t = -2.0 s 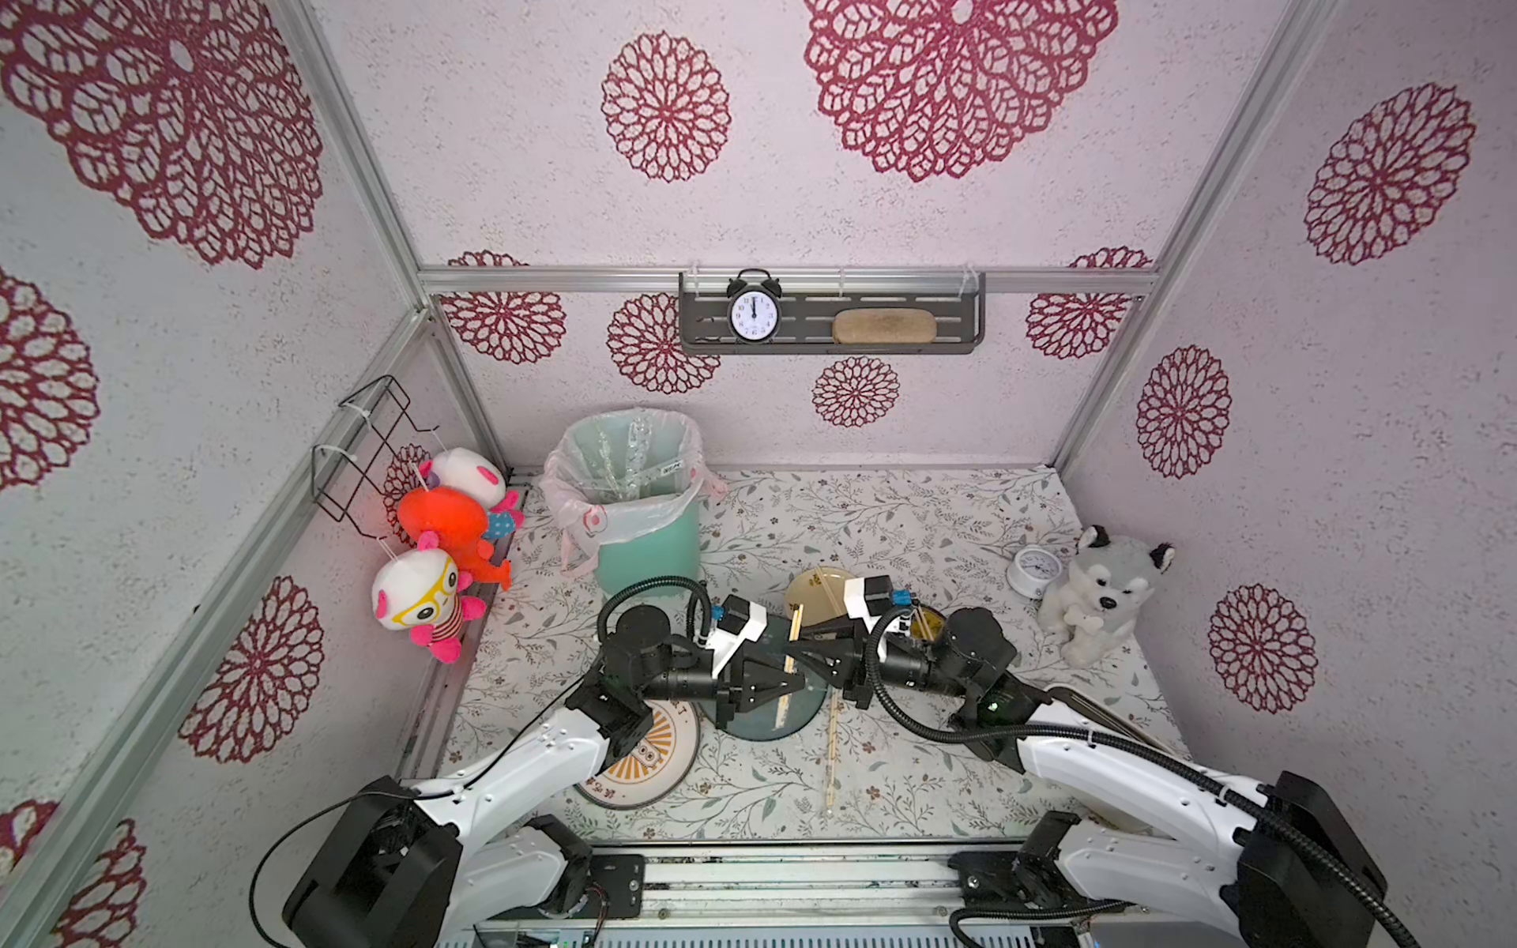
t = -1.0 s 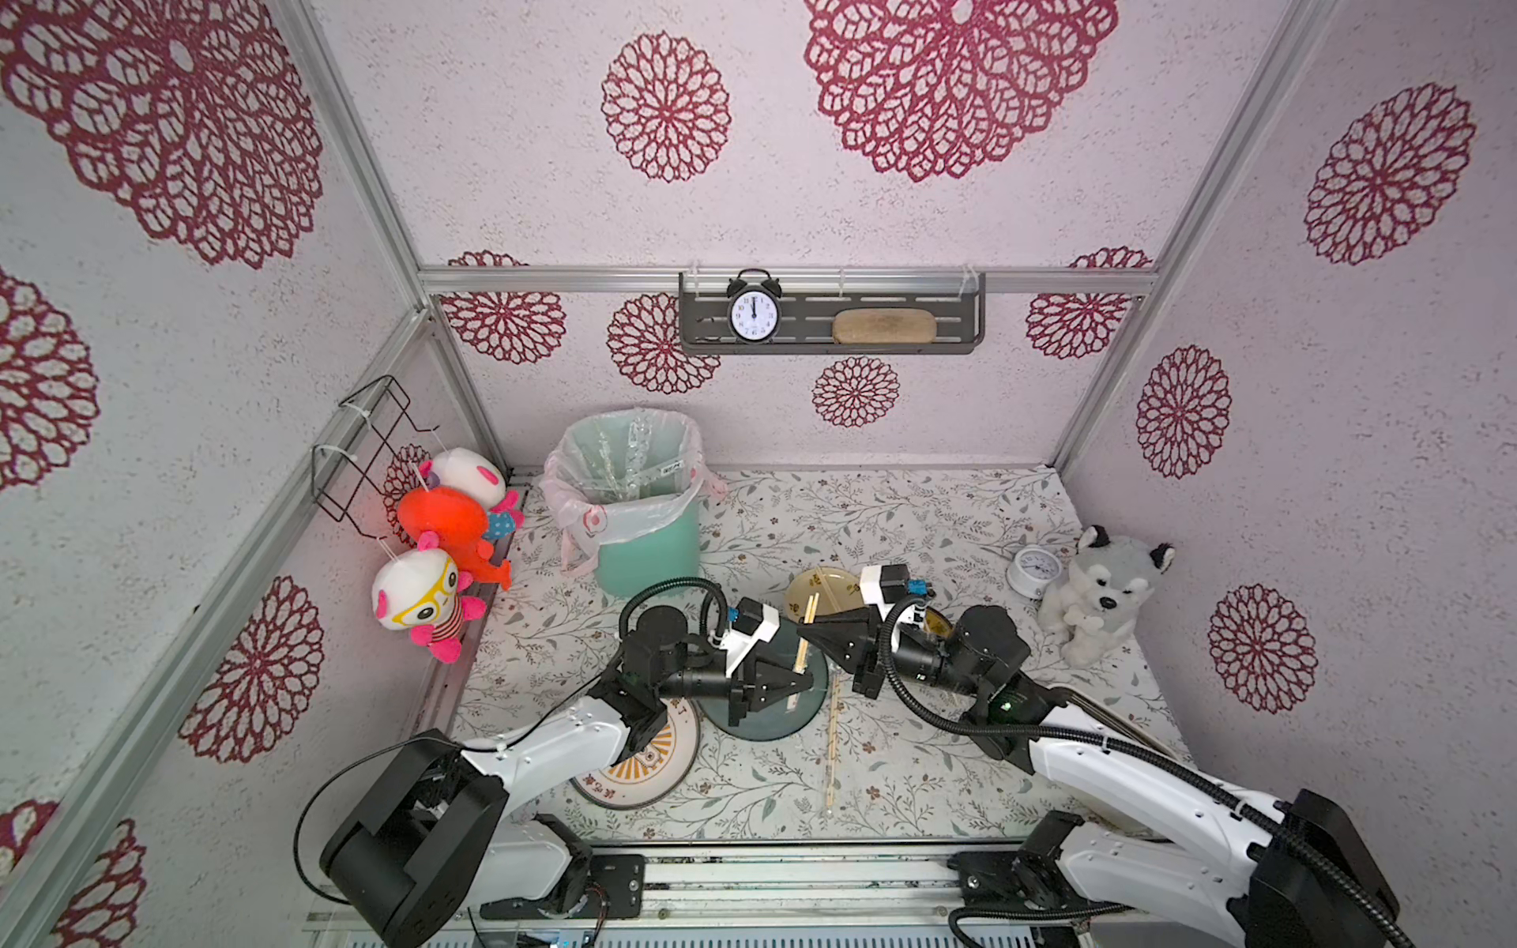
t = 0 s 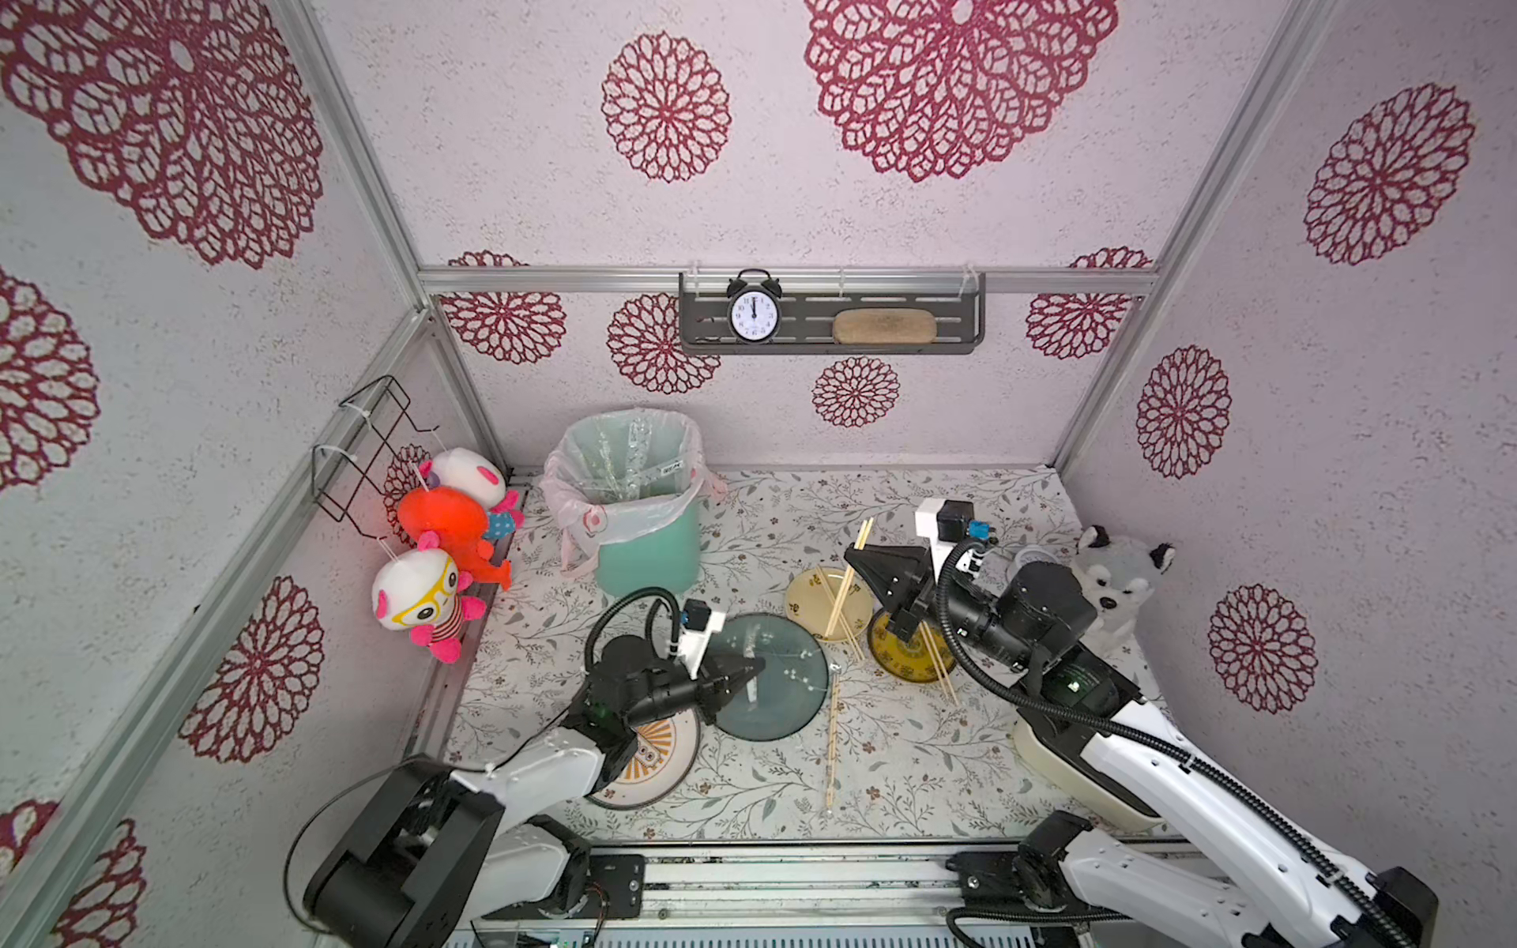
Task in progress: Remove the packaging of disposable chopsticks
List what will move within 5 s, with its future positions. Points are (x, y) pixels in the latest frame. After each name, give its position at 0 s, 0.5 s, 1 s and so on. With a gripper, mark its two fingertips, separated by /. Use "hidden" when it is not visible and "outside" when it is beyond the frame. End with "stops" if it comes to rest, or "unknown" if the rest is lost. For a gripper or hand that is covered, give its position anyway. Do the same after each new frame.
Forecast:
wooden chopstick pair: (846, 578) (820, 651) (791, 694) (785, 692) (783, 692) (774, 689) stops
clear plastic chopstick wrapper: (751, 664) (713, 611) (678, 589) (678, 586) (678, 588) (678, 587) (676, 586) (667, 552) (656, 509) (645, 467) (635, 469)
robot's left gripper: (763, 665)/(764, 666) (720, 586)/(721, 587) (669, 553)/(670, 554) (678, 560)/(680, 560) (677, 561)/(679, 562) (677, 563)/(679, 563) (675, 560)/(677, 560) (625, 444)/(627, 443) (612, 450)/(621, 449) (580, 436)/(645, 429) (589, 447)/(623, 443)
robot's right gripper: (847, 551)/(849, 549) (796, 617)/(798, 616) (760, 656)/(762, 654) (757, 659)/(758, 658) (754, 660)/(757, 658) (754, 663)/(760, 659) (754, 656)/(762, 651) (764, 638)/(814, 608) (799, 645)/(850, 618) (809, 644)/(861, 618) (818, 648)/(870, 626)

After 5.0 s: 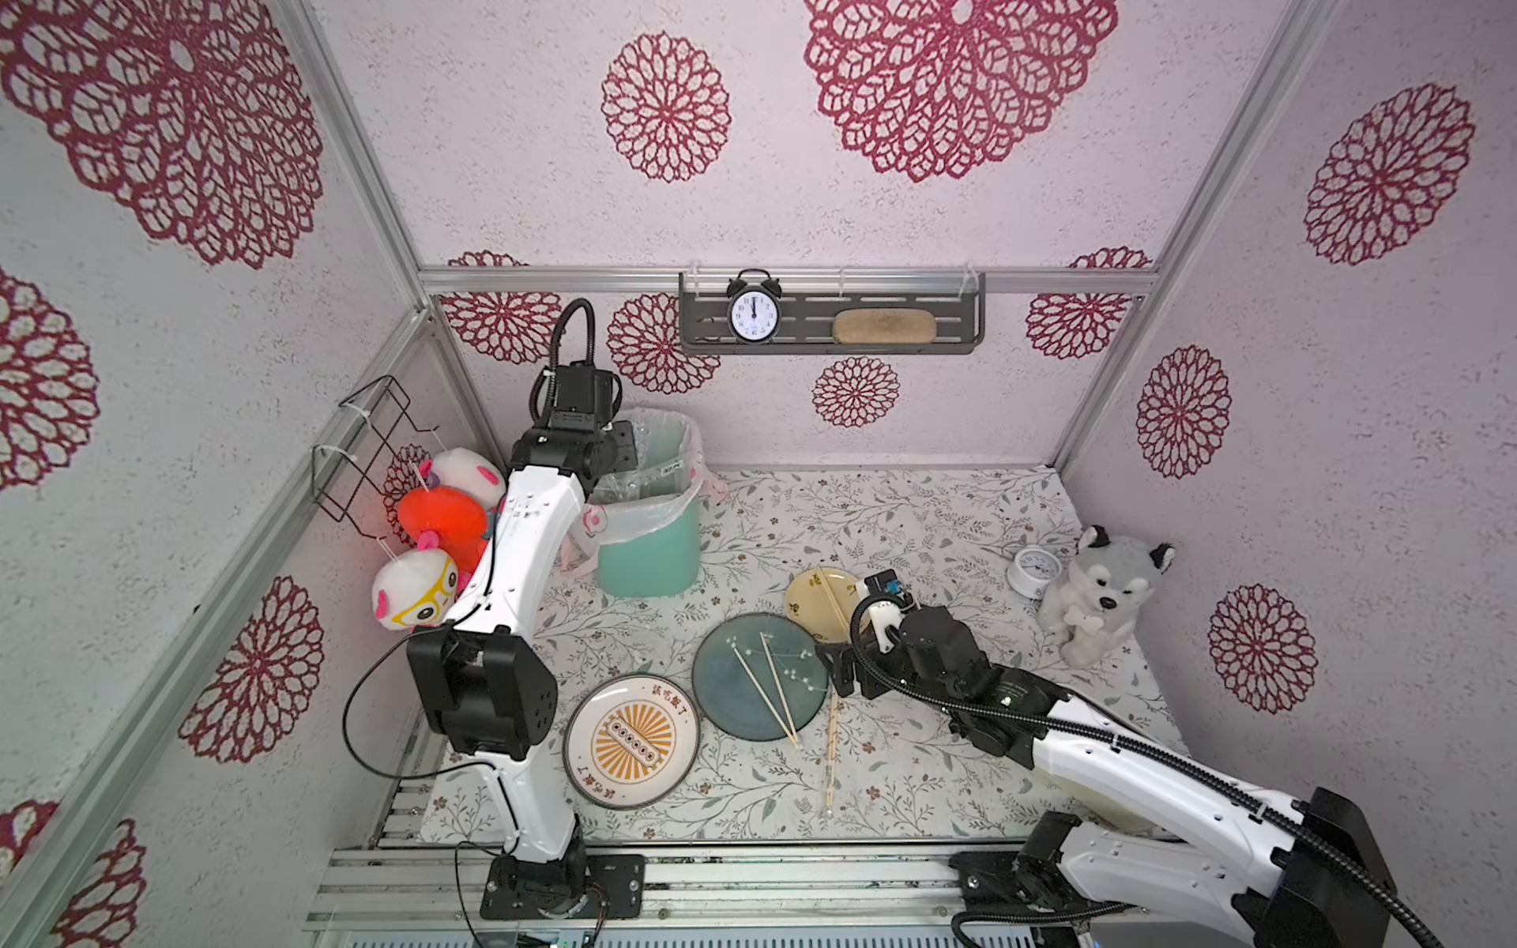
robot's left gripper: (589, 447)/(622, 443) (590, 446)/(636, 444) (579, 466)/(636, 447) (590, 431)/(639, 409) (609, 442)/(655, 422) (611, 439)/(656, 420) (608, 443)/(654, 424) (552, 427)/(598, 401) (569, 431)/(615, 408) (613, 482)/(671, 477) (707, 596)/(757, 612)
robot's right gripper: (818, 648)/(870, 626) (814, 646)/(864, 624) (718, 540)/(764, 509) (650, 501)/(677, 471) (632, 478)/(648, 458) (630, 477)/(639, 464) (636, 478)/(637, 477) (650, 473)/(653, 471) (636, 495)/(673, 461) (720, 554)/(766, 504) (817, 649)/(871, 629)

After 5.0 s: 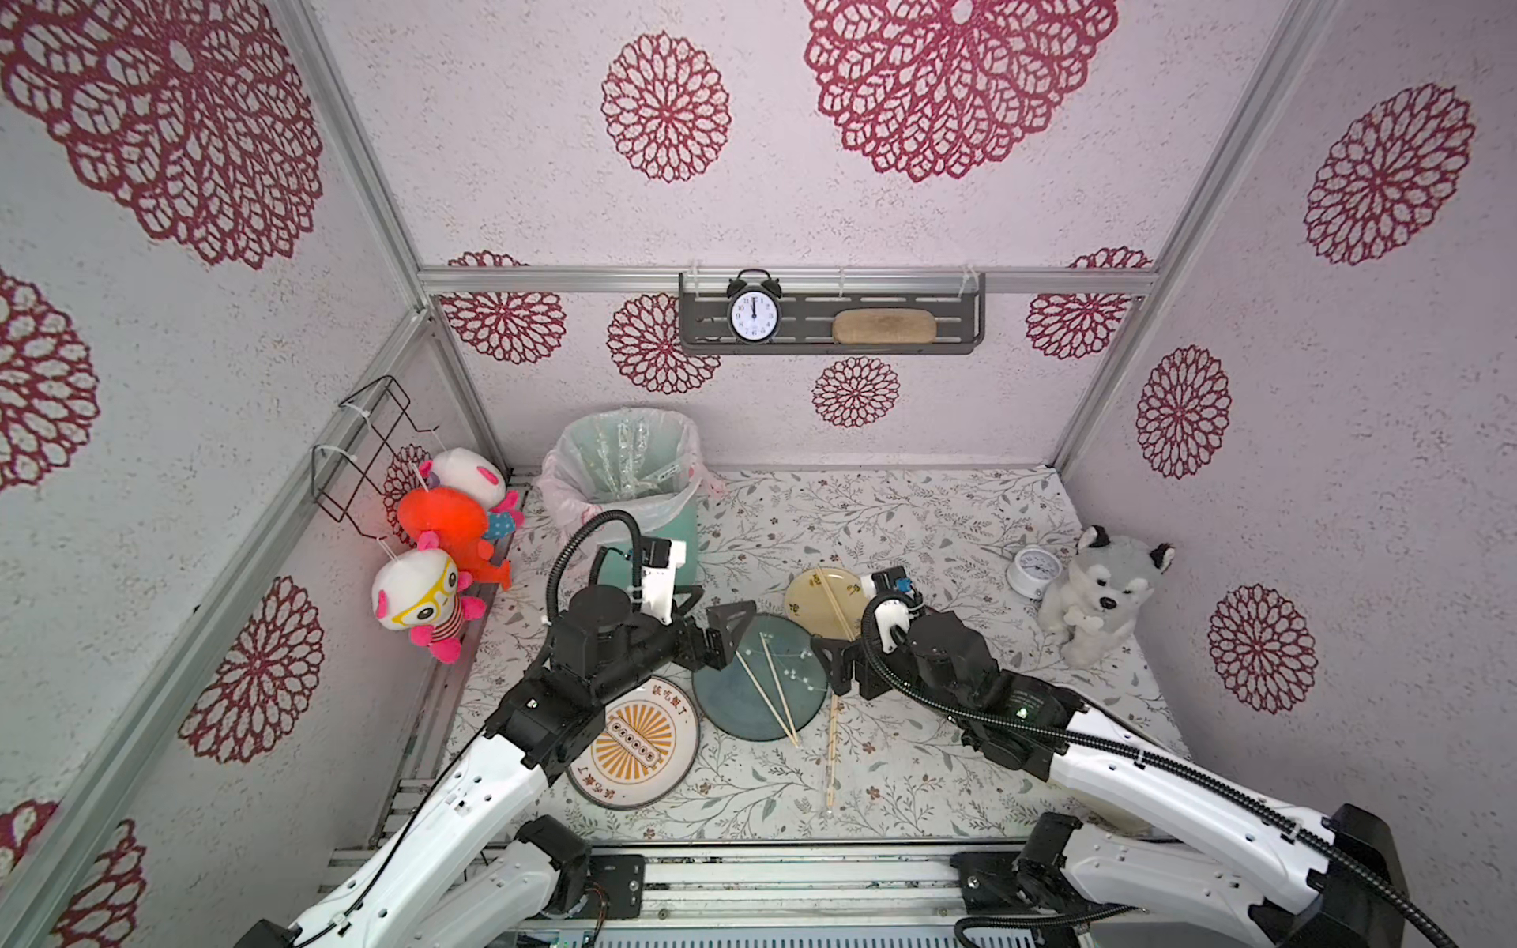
wooden chopstick pair: (830, 751) (830, 751) (833, 751) (837, 751) (853, 751) stops
clear plastic chopstick wrapper: (830, 751) (830, 751) (833, 751) (837, 751) (853, 751) stops
robot's left gripper: (701, 590)/(752, 605) (728, 648)/(774, 669) stops
robot's right gripper: (812, 643)/(865, 621) (831, 720)/(887, 708) (828, 735)/(853, 729) (832, 736)/(843, 733) (840, 734)/(856, 732) (846, 729)/(849, 729) (856, 729)/(858, 729) (866, 720)/(867, 719) (865, 735)/(866, 734) (858, 738)/(868, 735) (852, 732)/(861, 729)

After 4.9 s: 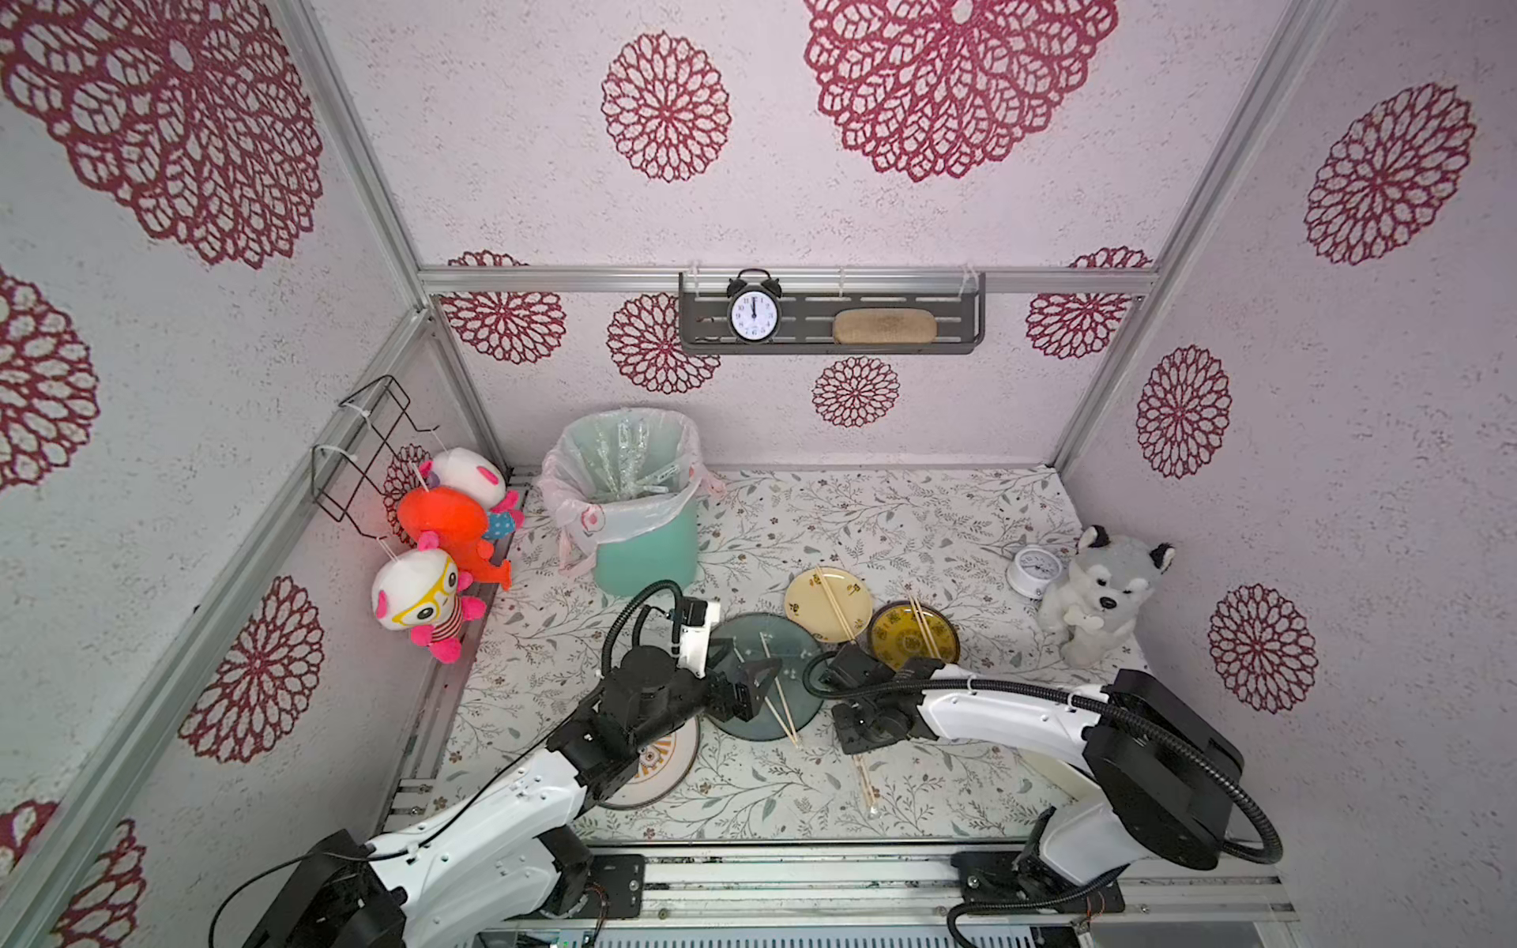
wooden chopstick pair: (856, 751) (857, 749) (858, 747) (861, 746) (871, 745) (876, 729) (864, 713) (834, 688) (800, 659) (789, 664) (785, 664)
clear plastic chopstick wrapper: (856, 751) (857, 749) (858, 747) (861, 746) (871, 745) (876, 729) (864, 713) (834, 688) (800, 659) (789, 664) (785, 664)
robot's left gripper: (734, 645)/(780, 663) (732, 644)/(779, 663) (729, 643)/(776, 663) (728, 648)/(775, 666) (734, 651)/(781, 668) (756, 644)/(798, 662) (813, 634)/(853, 653) (844, 647)/(845, 648) (810, 599)/(812, 602) (801, 614)/(802, 617) (796, 616)/(797, 619)
robot's right gripper: (852, 733)/(862, 730) (847, 730)/(859, 727) (845, 732)/(857, 729) (854, 729)/(858, 729) (872, 738)/(873, 737) (877, 723)/(878, 723) (856, 703)/(857, 703) (843, 691)/(844, 690) (821, 705)/(843, 686) (781, 706)/(793, 674) (780, 710)/(783, 699)

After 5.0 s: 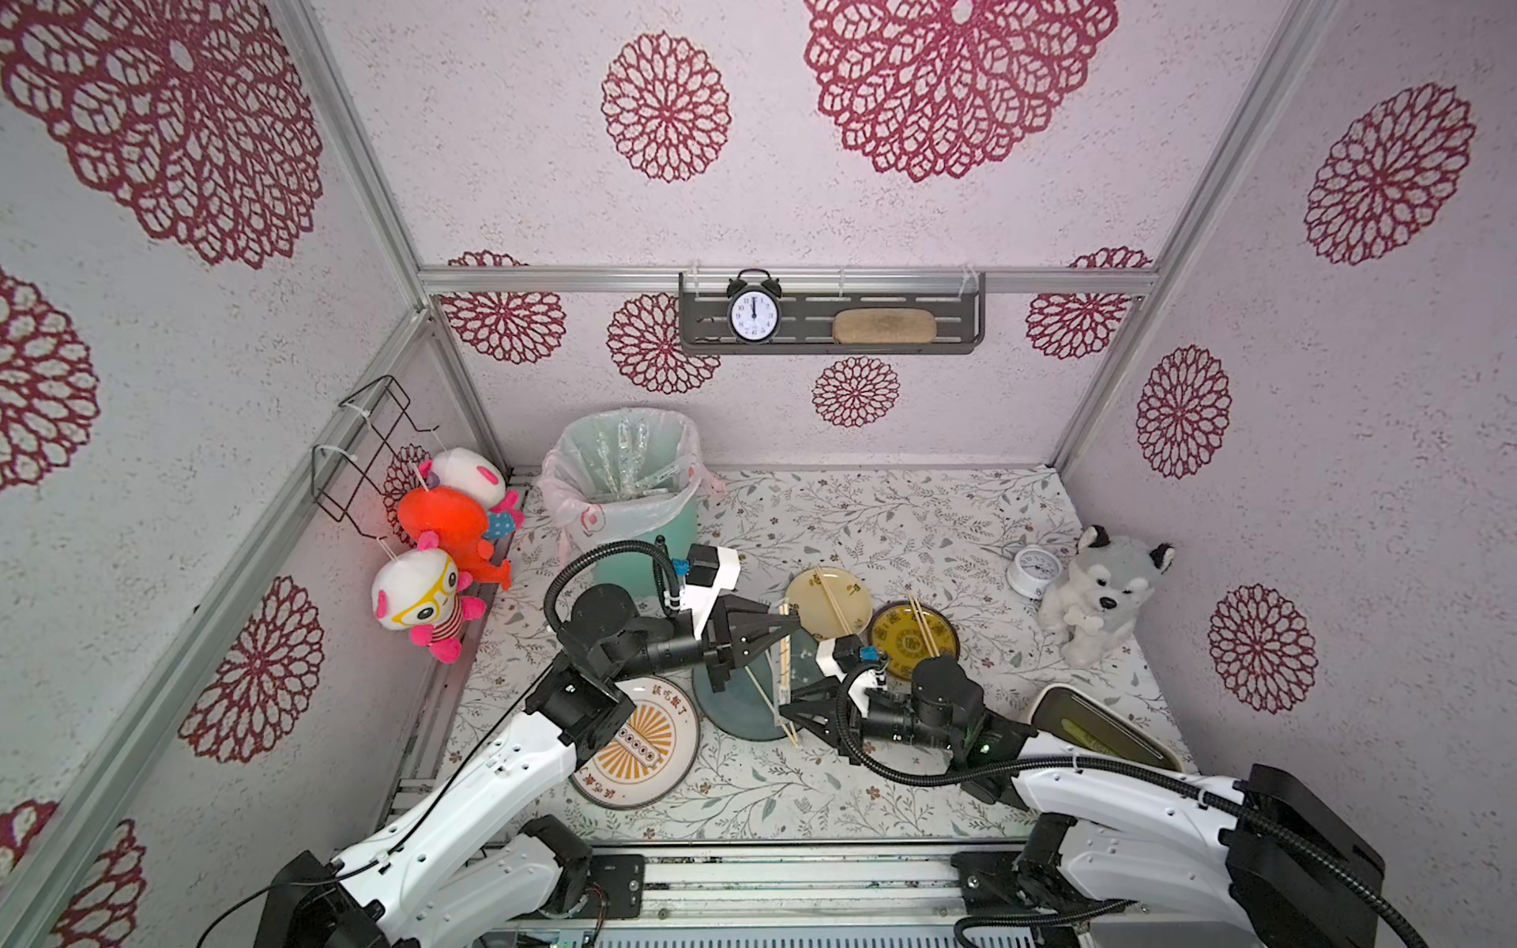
robot's left gripper: (796, 616)/(797, 619) (786, 592)/(796, 625) (794, 593)/(798, 606) (797, 607)/(798, 612) (807, 649)/(808, 652) (790, 580)/(798, 608) (793, 582)/(802, 605) (781, 576)/(788, 595) (786, 591)/(787, 594) (788, 592)/(794, 609) (801, 609)/(802, 613)

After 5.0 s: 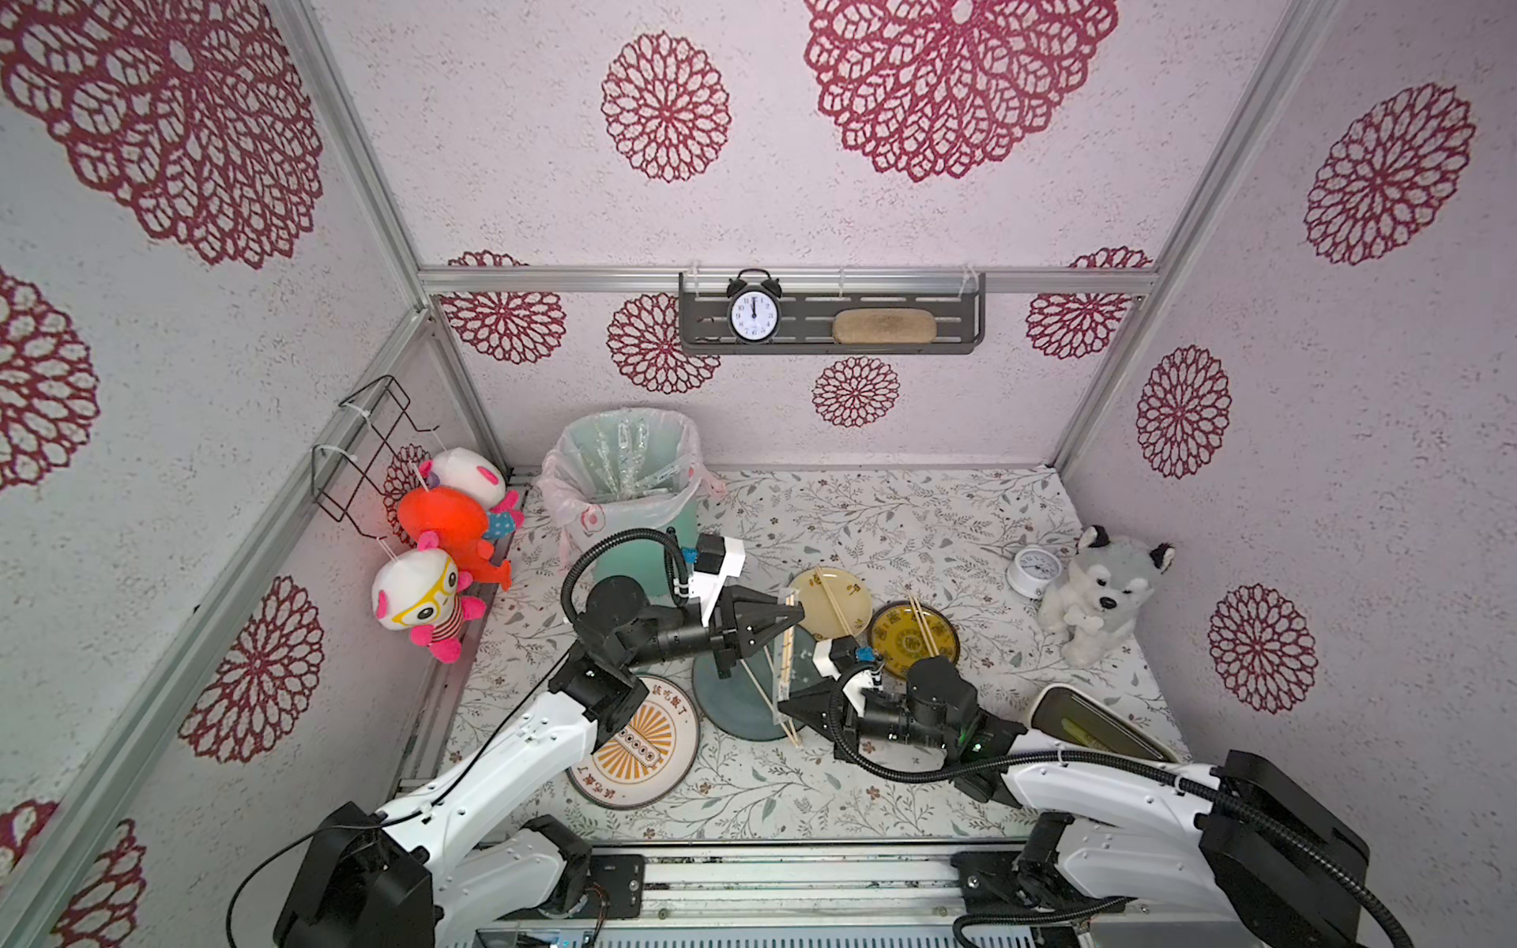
wooden chopstick pair: (785, 656) (789, 658) (797, 653) (797, 650) (794, 656) (791, 664) (789, 671) (789, 671) (792, 636) stops
clear plastic chopstick wrapper: (785, 661) (789, 677) (793, 693) (794, 697) (791, 699) (787, 702) (785, 704) (783, 702) (774, 673) stops
robot's left gripper: (801, 609)/(802, 613) (805, 653)/(806, 656) (806, 666)/(808, 672) (812, 680)/(813, 685) (798, 684)/(800, 688) (797, 700)/(798, 704) (793, 706)/(795, 711) (793, 705)/(794, 709) (790, 694)/(793, 703) (763, 677)/(780, 716) (772, 679)/(780, 696)
robot's right gripper: (778, 706)/(779, 704) (784, 714)/(785, 712) (790, 717)/(790, 715) (791, 705)/(792, 703) (804, 703)/(816, 658) (783, 692)/(799, 630) (780, 673)/(786, 647) (782, 664)/(782, 661) (788, 622)/(788, 619) (795, 611)/(796, 609) (799, 615)/(800, 612)

